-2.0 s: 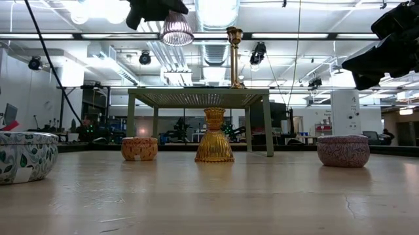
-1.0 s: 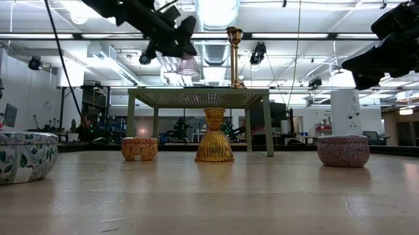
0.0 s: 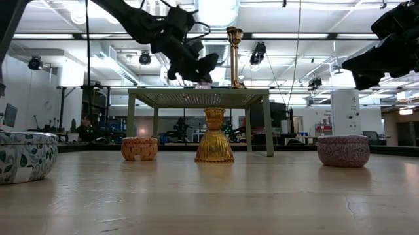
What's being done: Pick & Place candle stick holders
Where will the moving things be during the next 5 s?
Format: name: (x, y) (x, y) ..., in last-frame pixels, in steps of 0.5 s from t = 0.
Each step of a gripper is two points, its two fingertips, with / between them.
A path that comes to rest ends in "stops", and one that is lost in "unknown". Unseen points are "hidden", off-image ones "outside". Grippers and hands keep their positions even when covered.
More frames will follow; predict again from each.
robot's left gripper: (202, 79)/(208, 78) (204, 81)/(210, 81) (203, 85)/(209, 84) (199, 78)/(211, 76) (191, 64)/(203, 61) (184, 41)/(195, 35) (166, 31)/(174, 20) (156, 15)/outside (152, 12)/outside (142, 13)/outside (134, 25)/outside

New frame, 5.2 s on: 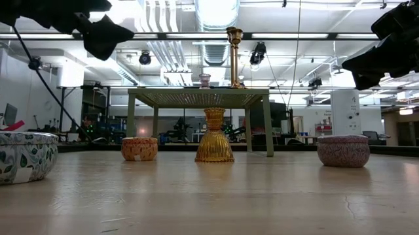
robot's left gripper: (131, 32)/(110, 6) (140, 77)/(132, 63) (157, 97)/(161, 90) (165, 103)/(174, 100) (167, 109)/(177, 106) (170, 105)/(182, 102) (177, 108)/(189, 105) (183, 117)/(197, 117) (204, 124)/(221, 125) (212, 129)/(230, 130) (214, 130)/(227, 131)

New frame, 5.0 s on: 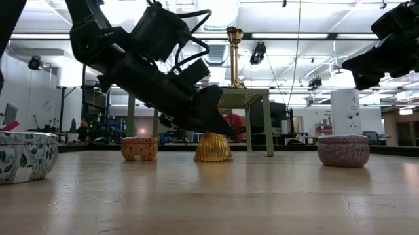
amber glass candle holder: (213, 135) (211, 134) (211, 134) (211, 134) (206, 96) (194, 51) (198, 61) (201, 71) (204, 79) stops
robot's left gripper: (214, 130)/(227, 131) (217, 129)/(224, 129) (217, 129)/(224, 130) (219, 127)/(226, 127) (214, 84)/(220, 80) (199, 45)/(205, 39) (202, 66)/(208, 64) (208, 73)/(214, 72) (207, 80)/(213, 79) stops

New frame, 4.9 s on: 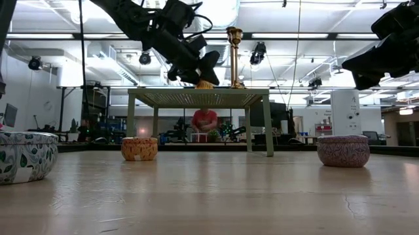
robot's left gripper: (204, 82)/(215, 81) (201, 69)/(212, 66) (191, 51)/(202, 46) (187, 37)/(196, 30) (179, 34)/(185, 24) (149, 43)/(148, 33) (145, 57)/(135, 42) (141, 70)/(131, 55) (107, 24)/outside (61, 86)/(10, 37) (36, 145)/outside

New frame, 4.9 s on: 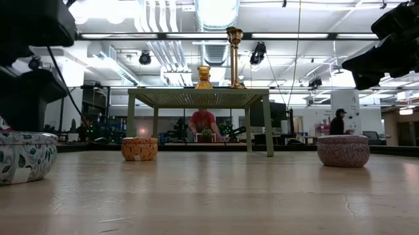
white leaf-patterned candle tin: (23, 157) (22, 158) (30, 157) (48, 149) (73, 135) (89, 117) (99, 94) (109, 78) (124, 66) (141, 54) (148, 51)
robot's left gripper: (34, 140)/outside (34, 168)/outside (53, 162)/outside (69, 156)/(25, 159) (102, 138)/(69, 137) (109, 129)/(79, 126) (121, 102)/(100, 91) (124, 92)/(106, 79) (139, 72)/(131, 55) (150, 66)/(151, 48) (153, 70)/(157, 54)

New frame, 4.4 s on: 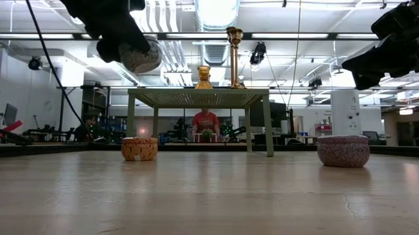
white leaf-patterned candle tin: (140, 55) (147, 52) (154, 49) (159, 48) (160, 53) (163, 56) (166, 72) (169, 82) (172, 88) hidden hidden
robot's left gripper: (148, 66)/(148, 48) (153, 69)/(156, 53) (157, 68)/(163, 53) (162, 57)/(169, 42) (161, 62)/(169, 49) (164, 59)/(173, 48) (164, 78)/(175, 73) (167, 89)/(179, 86) (173, 97)/(185, 95) (170, 98)/(184, 97) (170, 95)/(184, 94)

